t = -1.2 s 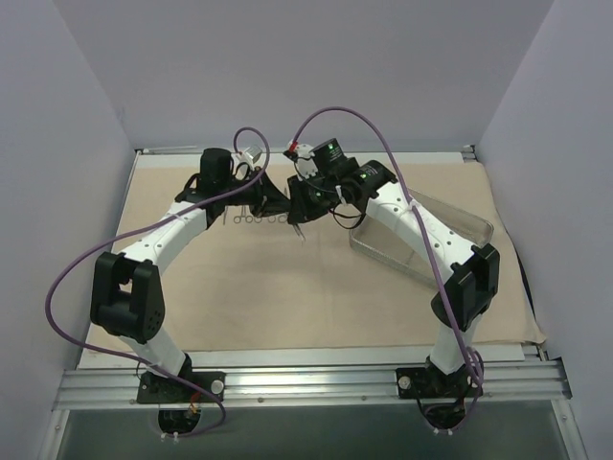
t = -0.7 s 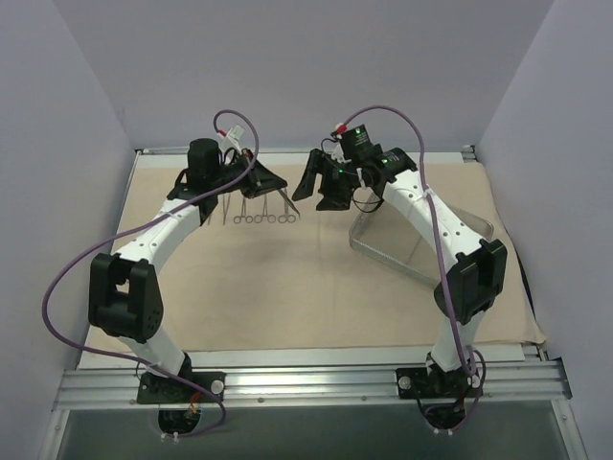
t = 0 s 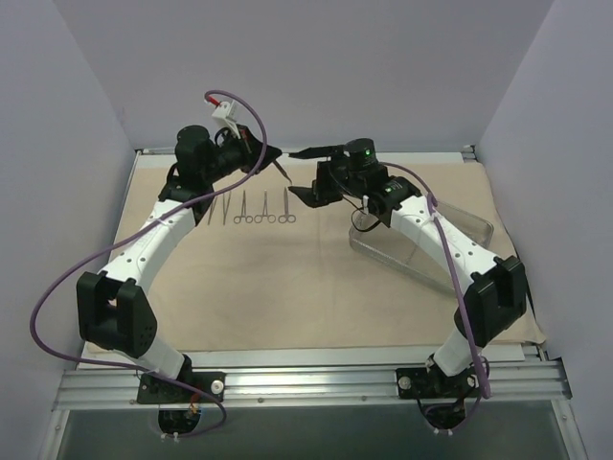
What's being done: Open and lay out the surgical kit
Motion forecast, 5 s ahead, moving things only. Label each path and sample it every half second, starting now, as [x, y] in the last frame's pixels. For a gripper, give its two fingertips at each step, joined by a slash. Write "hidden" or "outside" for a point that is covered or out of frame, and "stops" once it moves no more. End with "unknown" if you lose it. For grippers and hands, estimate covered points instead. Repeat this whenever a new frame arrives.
slim metal surgical instrument: [280, 168] hidden [319, 168] [318, 173] [315, 176] [311, 178] [299, 177] [235, 185] [199, 198] [195, 203] hidden
robot's left gripper: [281, 150]/[281, 150] [285, 146]/[285, 146] [276, 157]/[287, 163] [275, 176]/[286, 183] [290, 181]/[301, 188] [304, 190]/[310, 193] [303, 189]/[303, 189] [224, 201]/[224, 201] [191, 216]/[191, 216] [193, 211]/[193, 211] [201, 217]/[201, 217]
robot's right gripper: [290, 156]/[290, 187] [281, 158]/[280, 169] [299, 154]/[299, 160] [318, 163]/[321, 167] [315, 174]/[320, 176] [306, 171]/[310, 174] [302, 167]/[319, 175] [359, 152]/[382, 167] [379, 171]/[401, 186] stops

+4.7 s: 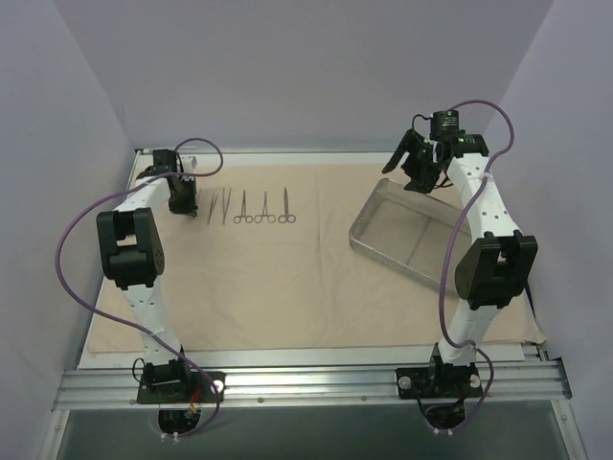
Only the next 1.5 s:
robot's left gripper: [196, 214]/[196, 214] [201, 219]/[201, 219] [196, 220]/[206, 218] [179, 198]/[205, 190]

